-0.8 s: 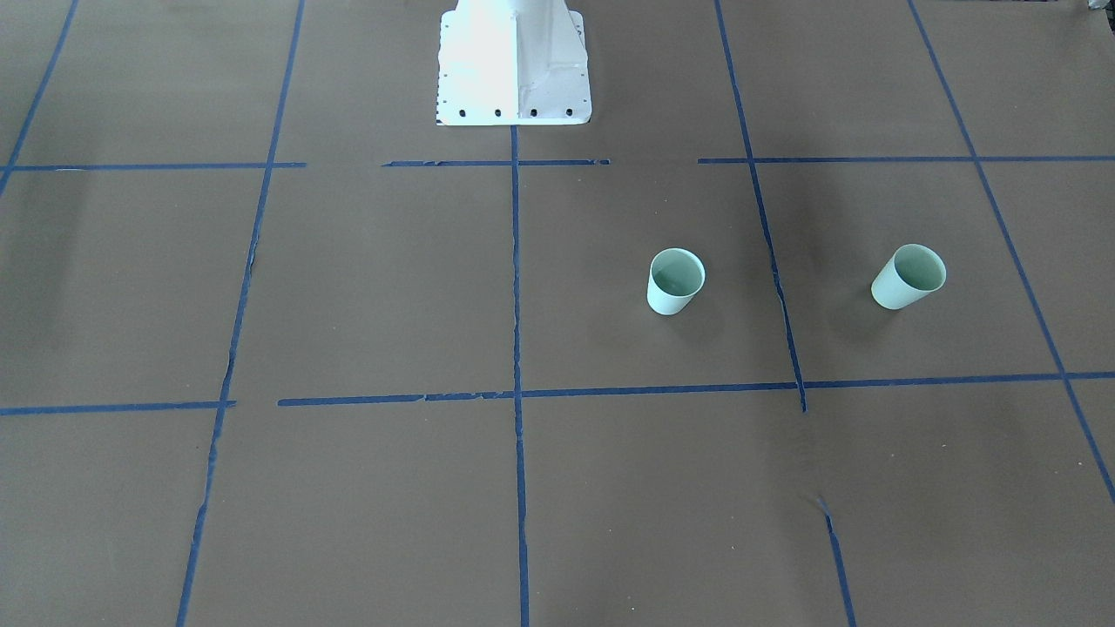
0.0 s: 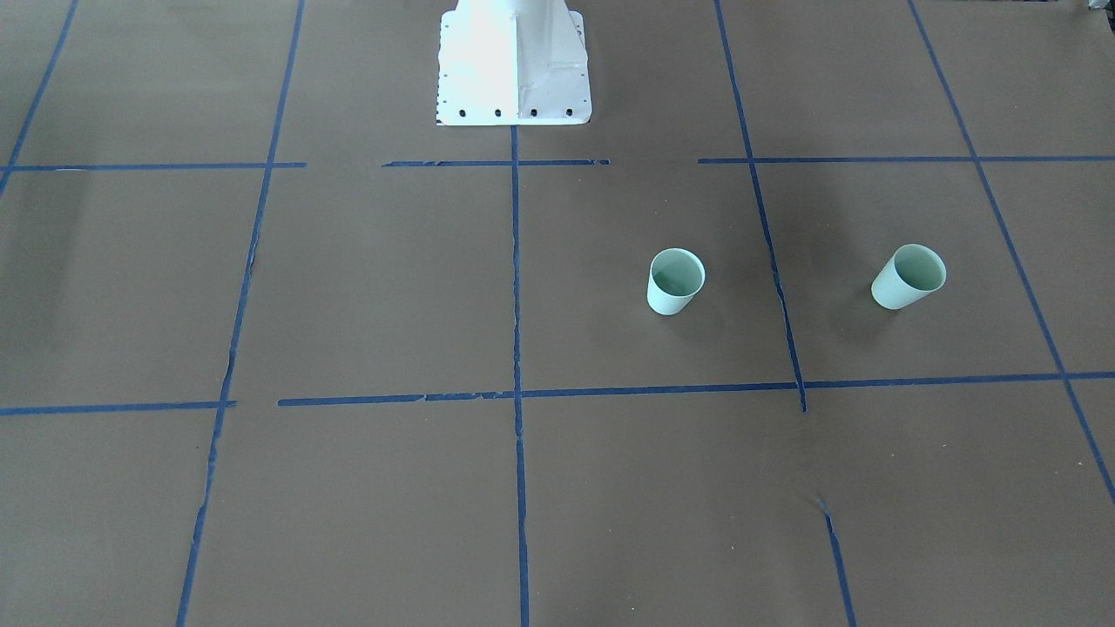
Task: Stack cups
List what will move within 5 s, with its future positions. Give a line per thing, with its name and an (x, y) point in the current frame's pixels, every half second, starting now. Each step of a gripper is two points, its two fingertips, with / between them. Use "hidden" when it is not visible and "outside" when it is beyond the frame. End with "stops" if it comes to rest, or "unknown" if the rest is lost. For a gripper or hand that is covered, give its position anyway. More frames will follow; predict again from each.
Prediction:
mint green cup: (908, 277) (908, 277) (908, 277) (908, 277) (908, 277) (909, 270) (911, 259) (913, 249) (845, 230) (768, 210) (717, 210)
robot's left gripper: outside outside/(1071, 247) (1085, 270)/(1015, 260) (1023, 266)/(962, 260) (989, 266)/(931, 260) (957, 271)/(903, 265) (932, 275)/(909, 272) (927, 256)/(925, 256) (967, 230)/(964, 230) (837, 200)/(835, 201) (724, 212)/(721, 212)

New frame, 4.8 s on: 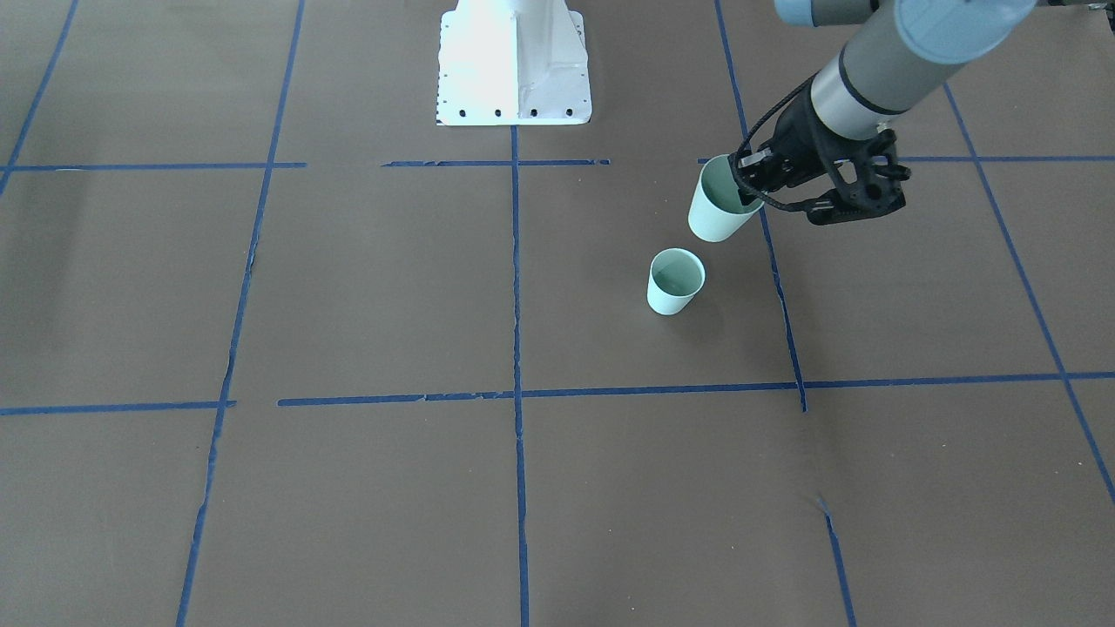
mint green cup: (723, 199) (708, 226) (693, 251) (689, 253) (684, 260) (679, 273) stops
robot's left gripper: (749, 199)/(747, 199) (714, 226)/(712, 226) (713, 253)/(711, 253) (708, 255)/(706, 256) (717, 253)/(694, 255) (794, 248)/(731, 250) (989, 279)/(913, 271) outside outside outside outside

